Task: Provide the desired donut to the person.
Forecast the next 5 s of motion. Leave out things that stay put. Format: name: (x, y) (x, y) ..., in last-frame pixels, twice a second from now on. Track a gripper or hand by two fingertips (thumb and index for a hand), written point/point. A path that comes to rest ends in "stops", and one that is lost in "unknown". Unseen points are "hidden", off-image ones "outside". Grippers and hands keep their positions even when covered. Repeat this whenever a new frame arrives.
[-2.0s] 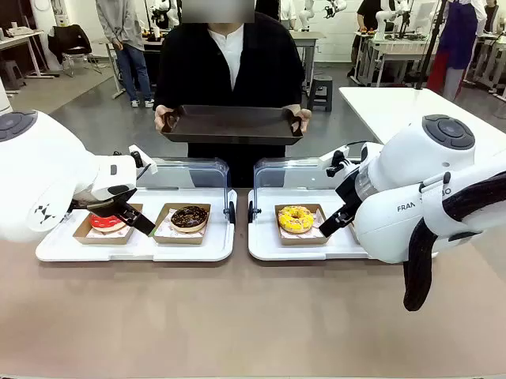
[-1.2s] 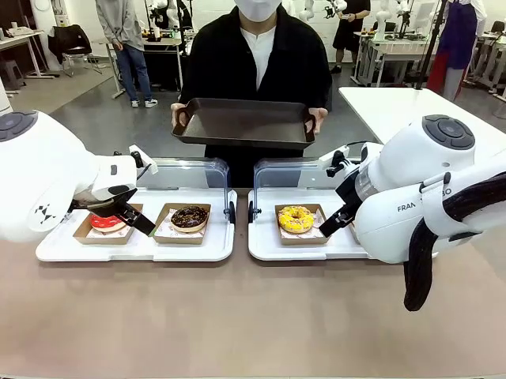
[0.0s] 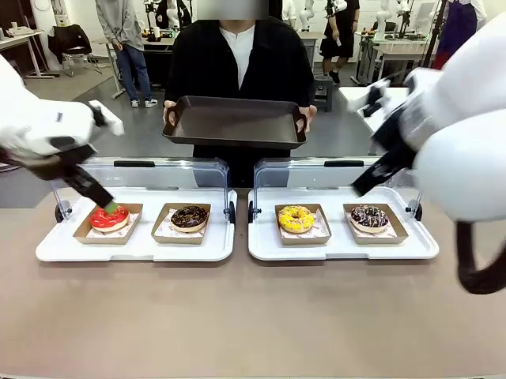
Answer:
dark serving tray with handles: (235, 122) (235, 120) (235, 118) (235, 117) (235, 117) (236, 118) (236, 118) (239, 115) (242, 115) (243, 111) (238, 109)
hand on the left: (175, 103)/(172, 122) (176, 103)/(173, 120) (176, 102)/(174, 118) (177, 102)/(175, 117) (178, 101)/(175, 116) (179, 101)/(175, 117) (178, 99)/(171, 119) (149, 101)/(140, 117) (108, 113)/(96, 140) (109, 120)/(97, 146) (108, 121)/(97, 145)
hand on the right: (300, 109)/(300, 128) (298, 107)/(300, 126) (297, 106)/(299, 124) (295, 104)/(299, 122) (293, 105)/(299, 122) (296, 107)/(300, 124) (296, 109)/(300, 125) (300, 107)/(304, 123) (302, 107)/(305, 124) (305, 101)/(308, 120) (302, 98)/(304, 117)
robot's left gripper: (110, 210)/(84, 189) (46, 186)/(20, 168) (51, 177)/(26, 163) (24, 118)/(31, 116) outside/(12, 138) outside/(10, 131) stops
robot's right gripper: (393, 169)/(361, 191) (489, 173)/(451, 191) (482, 166)/(446, 180) (501, 105)/(495, 98) (499, 139)/outside (496, 134)/outside (501, 132)/outside stops

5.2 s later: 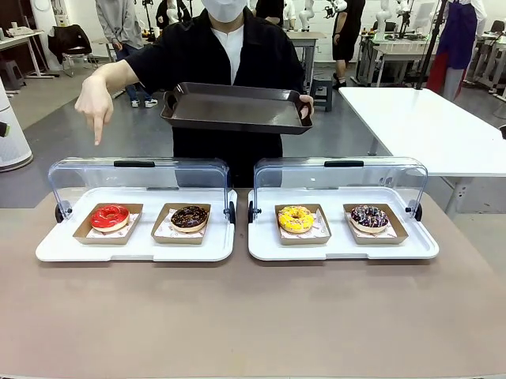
dark serving tray with handles: (236, 108) (235, 111) (239, 114) (243, 116) stops
hand on the left: (108, 121)/(97, 144) (107, 120)/(97, 145) (112, 120)/(103, 145) (117, 120)/(108, 145) (120, 121)/(111, 146) stops
robot's left gripper: outside/(6, 133) outside/(6, 133) outside/(6, 133) outside/(9, 134) (1, 176)/(32, 158) (54, 219)/(77, 190) (66, 244)/(88, 214) (67, 242)/(88, 212) (76, 245)/(97, 217) (90, 253)/(112, 227) (95, 250)/(117, 224)

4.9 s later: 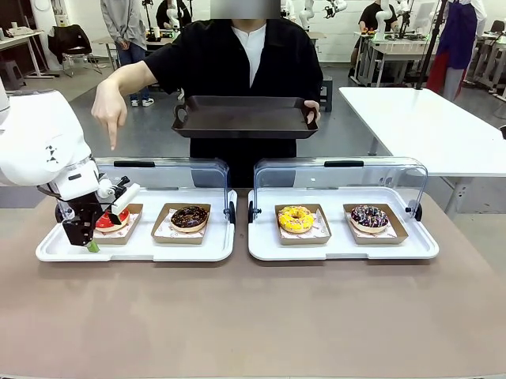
red glazed donut in cardboard box: (108, 223) (108, 223) (108, 223) (111, 223) (114, 223) (103, 204) (81, 161) (71, 134) (77, 129) (84, 124) (100, 109)
dark serving tray with handles: (245, 118) (244, 117) (243, 116) (243, 115) (242, 114) (242, 114) (243, 115) (242, 121) (240, 133) (237, 146) (235, 153)
hand on the left: (122, 124)/(113, 149) (120, 124)/(111, 149) (119, 123)/(111, 148) (119, 122)/(110, 147) (118, 122)/(110, 147) (124, 118)/(116, 141) (138, 110)/(132, 128) (150, 109)/(144, 124) (156, 120)/(149, 135) (163, 131)/(155, 146) (165, 138)/(158, 153)
hand on the right: (305, 103)/(308, 122) (304, 103)/(308, 121) (304, 103)/(307, 121) (304, 103)/(307, 121) (304, 102)/(307, 120) (304, 102)/(307, 120) (304, 103)/(307, 121) (306, 108)/(309, 126) (309, 118)/(312, 139) (313, 129)/(316, 151) (312, 132)/(318, 157)
robot's left gripper: (95, 251)/(117, 226) (99, 250)/(119, 226) (106, 247)/(119, 231) (110, 245)/(113, 241) (111, 242)/(111, 242) (97, 225)/(98, 225) (65, 171)/(66, 171) (84, 128)/(84, 128) (90, 126)/(90, 126) (89, 126)/(89, 125) (97, 111)/(97, 111)

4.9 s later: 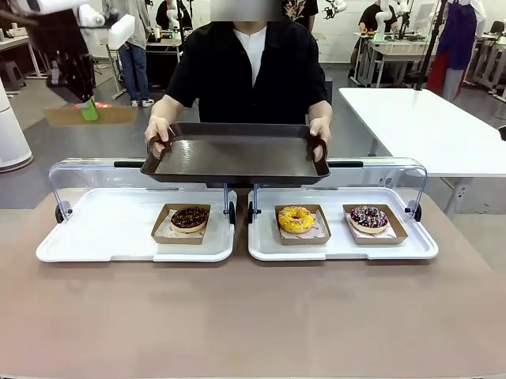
red glazed donut in cardboard box: (91, 114) (136, 89) (181, 122) (186, 129) (186, 137) (181, 139) stops
dark serving tray with handles: (236, 154) (233, 152) (232, 152) (233, 150) (230, 148) (229, 147) stops
hand on the left: (166, 139)/(158, 153) (163, 134)/(156, 151) (161, 135)/(155, 152) (161, 134)/(155, 150) (154, 131)/(151, 151) (153, 129)/(148, 146) (154, 127)/(149, 144) stops
hand on the right: (312, 133)/(318, 157) (313, 130)/(316, 155) (313, 130)/(315, 155) (308, 129)/(315, 152) (306, 126)/(312, 149) (304, 126)/(310, 148) (304, 124)/(310, 147) (304, 124)/(310, 146) (304, 124)/(309, 145) stops
robot's left gripper: (92, 120)/(92, 119) (142, 96)/(142, 96) (187, 127)/(187, 127) (192, 133)/(192, 133) (193, 146)/(193, 145) (189, 148)/(189, 148) (187, 151)/(193, 140) (186, 148)/(192, 136) (184, 146)/(192, 131) (169, 128)/(180, 112) (108, 115)/(122, 96)

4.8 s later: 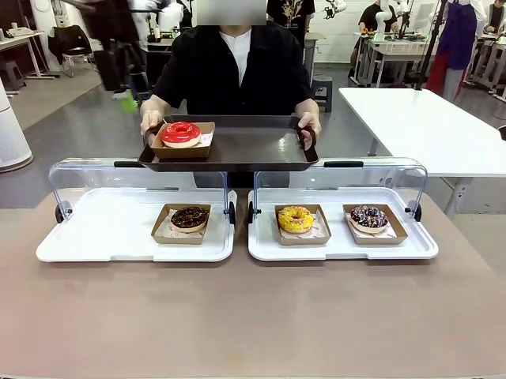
red glazed donut in cardboard box: (183, 139) (180, 140) (181, 134) (189, 124) (197, 117) (201, 117) (200, 116) (198, 114) (198, 113) (193, 112) (190, 114)
dark serving tray with handles: (229, 144) (227, 144) (225, 138) (229, 129) (234, 121) (238, 121) (237, 120) (236, 119) (236, 118) (230, 117) (228, 119)
hand on the left: (155, 124)/(151, 143) (152, 125)/(148, 143) (154, 119)/(150, 135) (164, 112)/(159, 125) (176, 107)/(172, 119) (181, 108)/(176, 119) (180, 108)/(174, 118) (179, 107)/(173, 117) (178, 105)/(172, 116) (173, 103)/(168, 114) (170, 105)/(164, 115)
hand on the right: (300, 125)/(307, 145) (299, 124)/(305, 145) (297, 119)/(303, 140) (299, 113)/(302, 130) (300, 108)/(300, 122) (299, 112)/(301, 125) (302, 117)/(299, 133) (304, 121)/(297, 141) (306, 125)/(296, 147) (297, 123)/(294, 146) (290, 123)/(293, 145)
robot's left gripper: (132, 112)/(145, 94) (91, 133)/(105, 113) (87, 141)/(100, 121) (88, 139)/(101, 120) (69, 114)/(86, 97) (42, 129)/(61, 113) (12, 130)/(31, 113) (3, 132)/(22, 115) stops

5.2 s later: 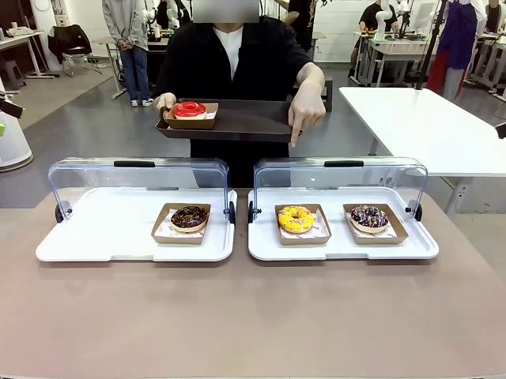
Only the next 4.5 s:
robot's right gripper: (499, 134)/outside (445, 124)/(461, 132) (397, 141)/(407, 155) (373, 181)/(384, 209) (369, 205)/(383, 236) (367, 202)/(381, 233) (356, 209)/(369, 239) (321, 216)/(325, 240) (316, 213)/(317, 234) (315, 212)/(317, 234)

